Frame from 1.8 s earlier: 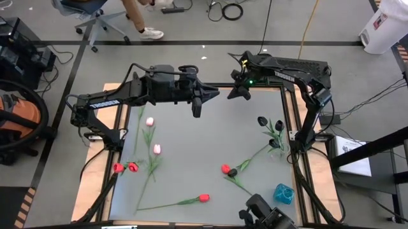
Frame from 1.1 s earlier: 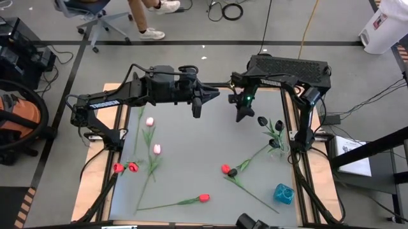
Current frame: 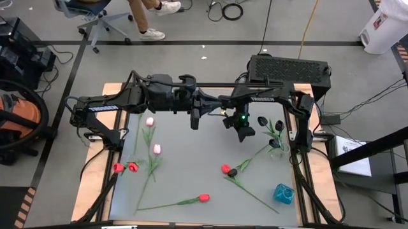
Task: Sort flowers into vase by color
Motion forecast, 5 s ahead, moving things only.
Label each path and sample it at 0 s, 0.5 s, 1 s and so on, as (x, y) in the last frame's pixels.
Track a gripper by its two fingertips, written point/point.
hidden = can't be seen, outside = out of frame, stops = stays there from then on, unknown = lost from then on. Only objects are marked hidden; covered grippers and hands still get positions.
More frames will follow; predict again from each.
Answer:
robot's left gripper: (221, 101)/(221, 104) (221, 106)/(222, 109) (216, 111)/(217, 114) (206, 115)/(207, 118) (207, 119)/(207, 122) stops
robot's right gripper: (241, 142)/(241, 142) (239, 151)/(239, 151) (238, 155)/(238, 155) (238, 154)/(238, 154) (241, 159)/(241, 159) (238, 164)/(238, 164) (245, 168)/(244, 166) (244, 170)/(239, 164) (242, 172)/(238, 167) (241, 171)/(239, 169) (240, 170)/(240, 170)

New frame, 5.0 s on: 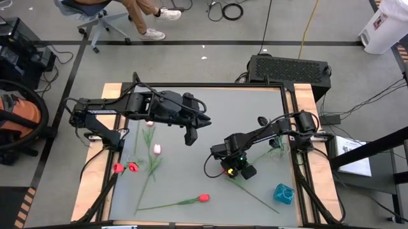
black tulip: (248, 164) (248, 164) (244, 163) (230, 154) (227, 143) (229, 139) (227, 136) (226, 128) (229, 116) (240, 102) (264, 87)
robot's left gripper: (210, 119)/(210, 123) (210, 119)/(210, 123) (210, 119)/(211, 123) (210, 119)/(211, 123) (209, 114)/(210, 118) (199, 100)/(200, 104) (194, 89)/(196, 93) (194, 86)/(195, 90) stops
robot's right gripper: (240, 170)/(240, 170) (241, 170)/(241, 170) (235, 169)/(235, 169) (220, 161)/(220, 161) (216, 145)/(216, 145) (219, 144)/(219, 144) (216, 139)/(216, 139) (213, 130)/(213, 130) (219, 116)/(219, 116) (237, 99)/(237, 99) (266, 81)/(266, 81)

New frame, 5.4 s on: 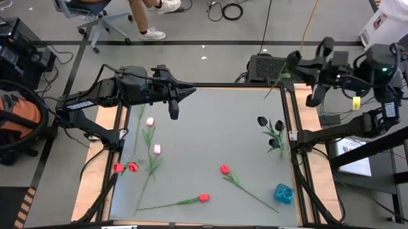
black tulip: (284, 73) (309, 69) (312, 79) (314, 90) (316, 100) (314, 107) (311, 112) (306, 114) (301, 117) (299, 118) (297, 122)
robot's right gripper: (286, 66)/(286, 66) (308, 66)/(308, 66) (325, 77)/(325, 77) (323, 88)/(323, 88) (319, 94)/(319, 94) (322, 98)/(322, 98) (307, 105)/(307, 105) (301, 105)/(301, 105) (301, 108)/(301, 108) stops

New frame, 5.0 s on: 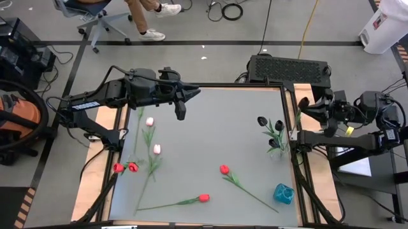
black tulip: (297, 122) (293, 134) stops
robot's right gripper: (300, 111)/(300, 109) (300, 113)/(300, 108) (300, 113)/(300, 107) (303, 108)/(302, 101) (292, 100)/(292, 93) (269, 100)/(268, 93) (261, 100)/(260, 92) (259, 133)/(255, 126) (268, 160)/(264, 154) (286, 191)/(282, 185) (281, 215)/(278, 207)

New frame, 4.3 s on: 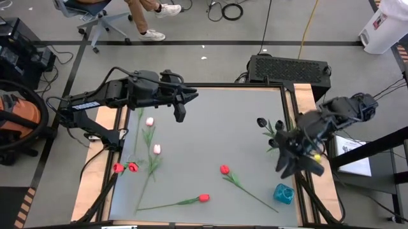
robot's left gripper: (196, 91)/(198, 94) (196, 92)/(198, 95) (197, 94)/(198, 97) (197, 97)/(199, 101) (194, 107)/(194, 111) (186, 103)/(187, 107) (183, 109)/(183, 112) (179, 119)/(178, 123) (177, 125)/(177, 129) stops
robot's right gripper: (282, 179)/(277, 173) (289, 212)/(285, 204) (272, 211)/(270, 202) (263, 215)/(263, 206) (253, 210)/(255, 202) (244, 196)/(247, 189) stops

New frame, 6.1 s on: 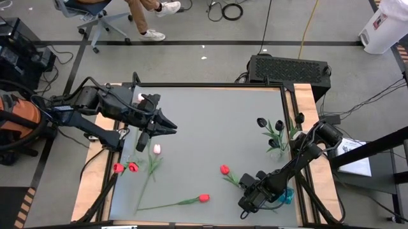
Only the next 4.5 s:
red tulip: (243, 187) (240, 191) (238, 194) (235, 196) (235, 189) (233, 170) (231, 145) (228, 121) (228, 117) (228, 117)
robot's left gripper: (177, 128)/(176, 132) (177, 128)/(176, 132) (177, 128)/(176, 132) (177, 128)/(176, 132) (177, 128)/(176, 132) (178, 124)/(177, 129) (183, 118)/(182, 122) (193, 114)/(192, 119) (209, 113)/(208, 124) (218, 116)/(217, 127)
robot's right gripper: (247, 197)/(249, 195) (248, 196)/(248, 196) (243, 202)/(243, 202) (241, 203)/(241, 203) (244, 198)/(244, 198) (244, 180)/(244, 180) (235, 158)/(235, 158) (228, 140)/(228, 140) (226, 137)/(226, 137) (227, 136)/(227, 136)

